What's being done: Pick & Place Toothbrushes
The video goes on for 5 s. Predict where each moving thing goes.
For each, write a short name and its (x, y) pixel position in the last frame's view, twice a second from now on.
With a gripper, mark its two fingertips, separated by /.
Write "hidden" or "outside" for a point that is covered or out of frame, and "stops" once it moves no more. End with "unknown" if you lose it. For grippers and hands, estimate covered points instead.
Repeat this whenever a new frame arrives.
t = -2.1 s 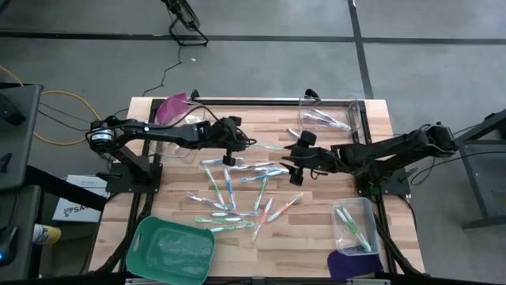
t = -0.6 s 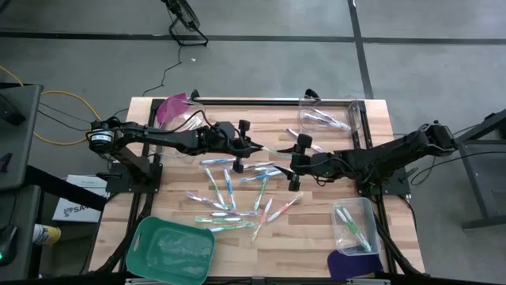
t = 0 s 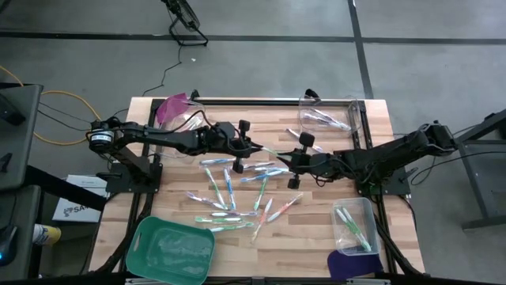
green toothbrush: (274, 153) (283, 152) (297, 154) (326, 166) (349, 185) (355, 206) (357, 220) (354, 224) (353, 224) stops
robot's left gripper: (262, 147)/(262, 148) (253, 138)/(251, 147) (246, 134)/(245, 143) (244, 135)/(243, 144) stops
robot's right gripper: (277, 157)/(278, 155) (280, 154)/(280, 154) (297, 156)/(297, 156) (324, 183)/(324, 183) (355, 197)/(356, 197) (368, 219)/(369, 219) (360, 223)/(361, 222) (364, 227)/(364, 226) (361, 231)/(361, 230) (355, 228)/(359, 222) (350, 228)/(355, 219)

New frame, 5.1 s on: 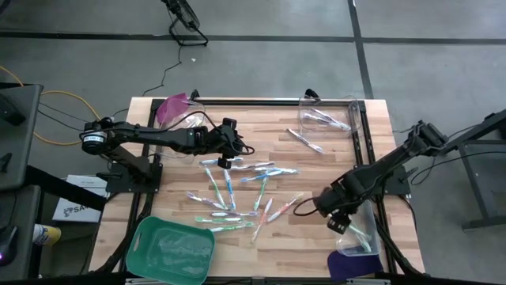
robot's right gripper: (343, 224)/(348, 214) (329, 222)/(330, 210) (329, 221)/(330, 210) (330, 216)/(330, 215) (335, 218)/(335, 218) (347, 211)/(347, 210) (341, 208)/(342, 207) (340, 212)/(342, 210) (345, 224)/(351, 216) (320, 189)/(325, 182) (320, 160)/(326, 154)

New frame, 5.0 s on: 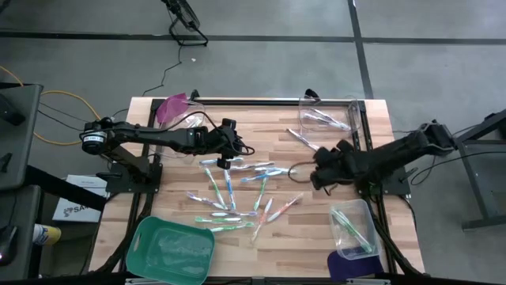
purple toothbrush: (305, 141) (305, 141) (305, 141) (305, 141) (305, 141) (305, 141) (300, 142) (283, 150) (281, 161) (285, 147) (303, 121)
robot's right gripper: (320, 160)/(326, 154) (311, 152)/(319, 144) (316, 152)/(325, 146) (314, 152)/(322, 146) (316, 152)/(322, 148) (318, 151)/(320, 150) (312, 155)/(312, 155) (300, 159)/(300, 159) (296, 168)/(296, 168) (299, 151)/(299, 151) (319, 131)/(320, 130)

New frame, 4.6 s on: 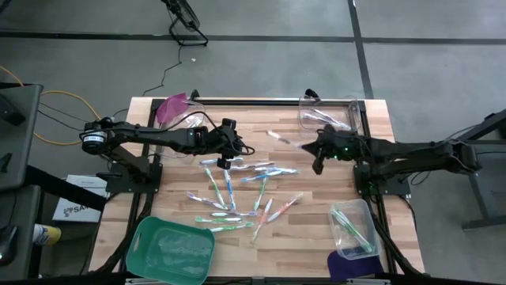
purple toothbrush: (287, 142) (307, 116) (321, 109) (325, 107) (322, 115) (323, 117) stops
robot's left gripper: (242, 137)/(240, 146) (242, 137)/(240, 146) (241, 137)/(240, 146) (241, 137)/(240, 146) (241, 137)/(240, 146) (241, 137)/(240, 146) (241, 137)/(240, 146) (241, 153)/(238, 161) (245, 164)/(241, 172) stops
robot's right gripper: (302, 147)/(302, 147) (324, 127)/(324, 126) (336, 119)/(336, 119) (342, 119)/(342, 119) (340, 124)/(340, 124) (340, 123)/(345, 119) (330, 119)/(337, 115) (308, 136)/(312, 131) (306, 141)/(309, 134) (305, 141)/(308, 135) (302, 142)/(305, 136)

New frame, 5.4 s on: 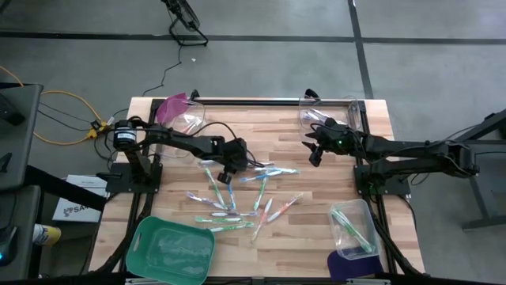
purple toothbrush: (252, 165) (252, 162) (261, 152) (267, 151) (267, 151) (268, 152) (269, 152) (271, 150) (283, 142) (302, 129) (322, 116)
robot's left gripper: (242, 164)/(241, 168) (240, 156)/(240, 156) (250, 150)/(250, 150) (252, 149)/(252, 149) (252, 149)/(252, 149) (254, 149)/(254, 149) (255, 150)/(255, 150) (254, 149)/(253, 152) (250, 143)/(248, 150) stops
robot's right gripper: (302, 142)/(305, 136) (299, 143)/(302, 137) (297, 152)/(298, 145) (286, 158)/(287, 151) (279, 156)/(280, 149) (279, 158)/(280, 151) (279, 156)/(279, 152) (280, 153)/(280, 153) (291, 140)/(291, 139) (316, 128)/(316, 128) (329, 126)/(330, 125)

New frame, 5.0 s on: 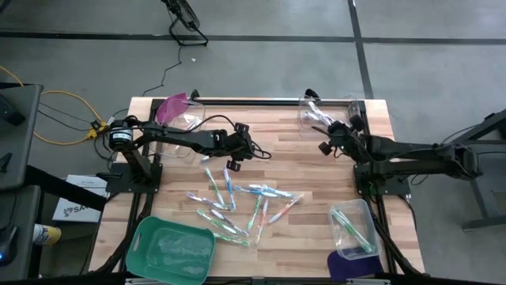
robot's left gripper: (249, 142)/(247, 149) (249, 143)/(248, 150) (249, 143)/(248, 150) (249, 143)/(248, 150) (245, 145)/(243, 152) (233, 145)/(231, 152) (227, 146)/(227, 150) (224, 147)/(224, 154) (221, 145)/(221, 155) (221, 138)/(222, 148) (215, 143)/(216, 153)
robot's right gripper: (329, 126)/(330, 125) (329, 124)/(330, 123) (334, 120)/(336, 119) (335, 113)/(341, 112) (317, 123)/(321, 121) (310, 130)/(313, 126) stops

